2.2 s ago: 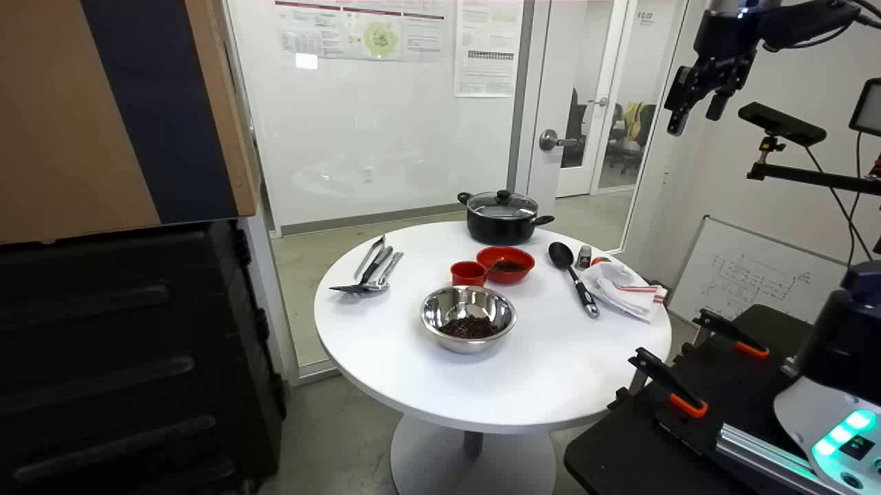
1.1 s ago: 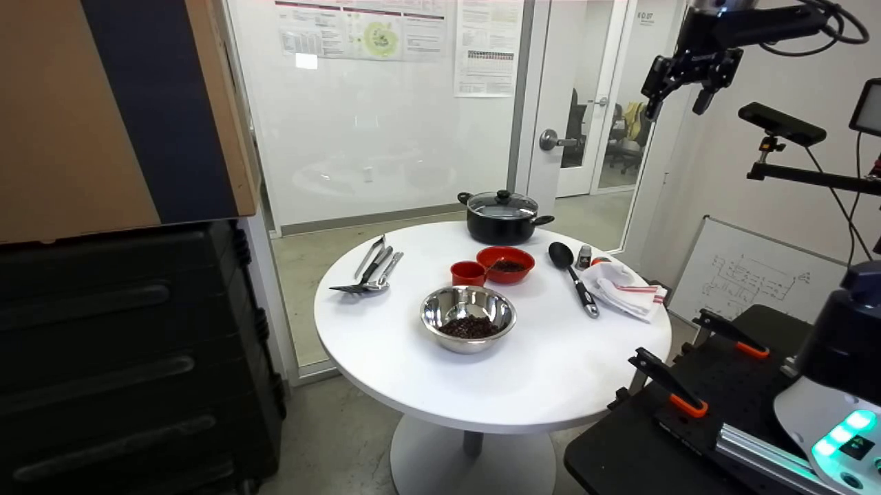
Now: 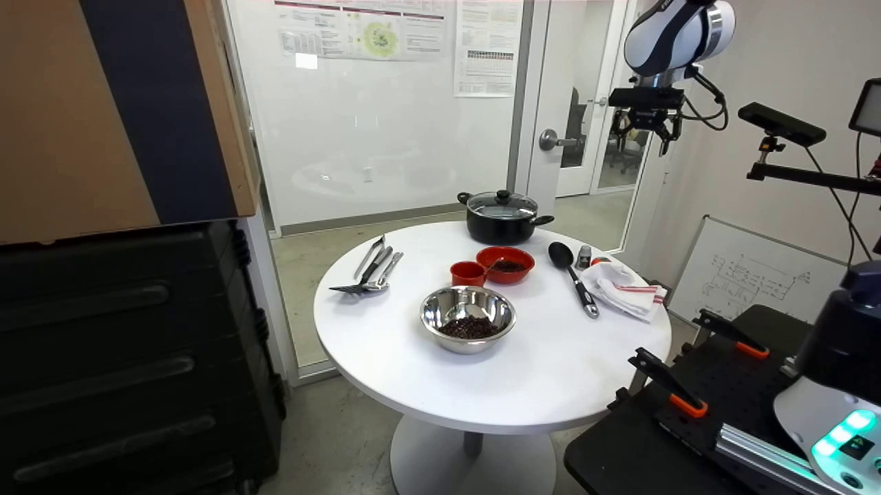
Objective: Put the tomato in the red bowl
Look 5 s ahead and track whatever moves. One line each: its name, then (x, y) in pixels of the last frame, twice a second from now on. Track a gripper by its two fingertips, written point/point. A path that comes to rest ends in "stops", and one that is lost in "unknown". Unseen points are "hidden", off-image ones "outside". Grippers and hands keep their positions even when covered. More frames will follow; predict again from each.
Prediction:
gripper: (660, 155)/(623, 150) (658, 154)/(622, 149) (662, 188)/(632, 181) (653, 225)/(633, 215) (643, 227)/(626, 216) (641, 236)/(624, 225) (629, 250)/(613, 237) (619, 259)/(604, 245) (616, 267)/(600, 252) (615, 272)/(600, 257) (613, 273)/(602, 262)

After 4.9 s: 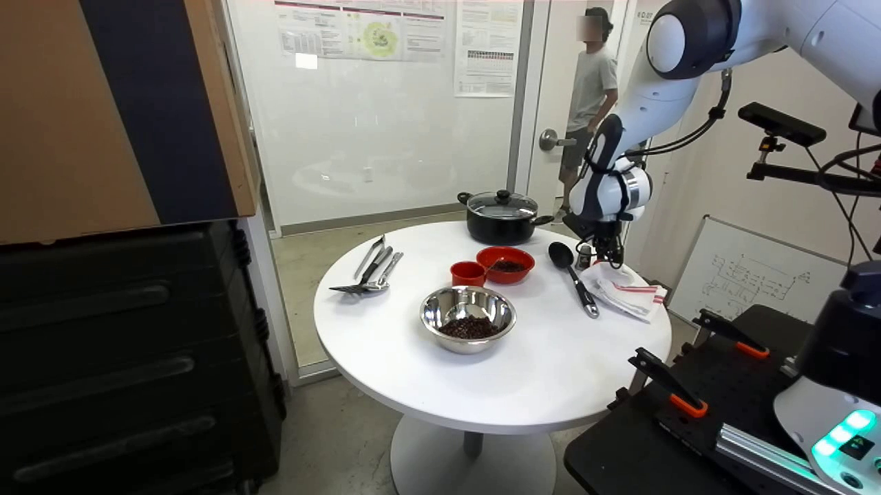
red tomato: (602, 264) (604, 259) (606, 232) (593, 215) (556, 220) (544, 222) (533, 231) (518, 246) (510, 259) (504, 264) (501, 264)
gripper: (614, 273)/(601, 262) (613, 266)/(603, 256) (627, 231)/(615, 222) (605, 220)/(590, 212) (564, 225)/(549, 215) (551, 230)/(536, 220) (547, 236)/(532, 227) (524, 251)/(509, 242) (521, 266)/(505, 257) (515, 271)/(500, 262) (516, 271)/(493, 258)

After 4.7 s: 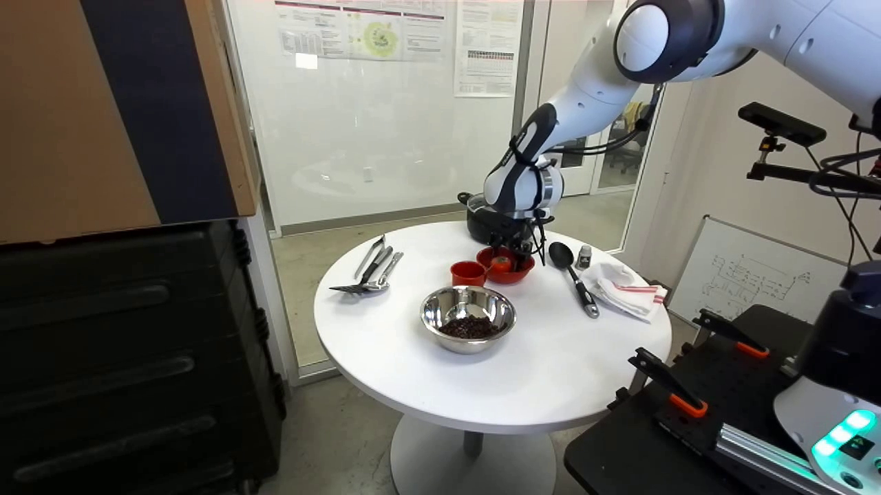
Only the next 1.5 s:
gripper: (516, 272)/(496, 261) (515, 268)/(493, 254) (508, 239)/(487, 224) (511, 223)/(485, 207)

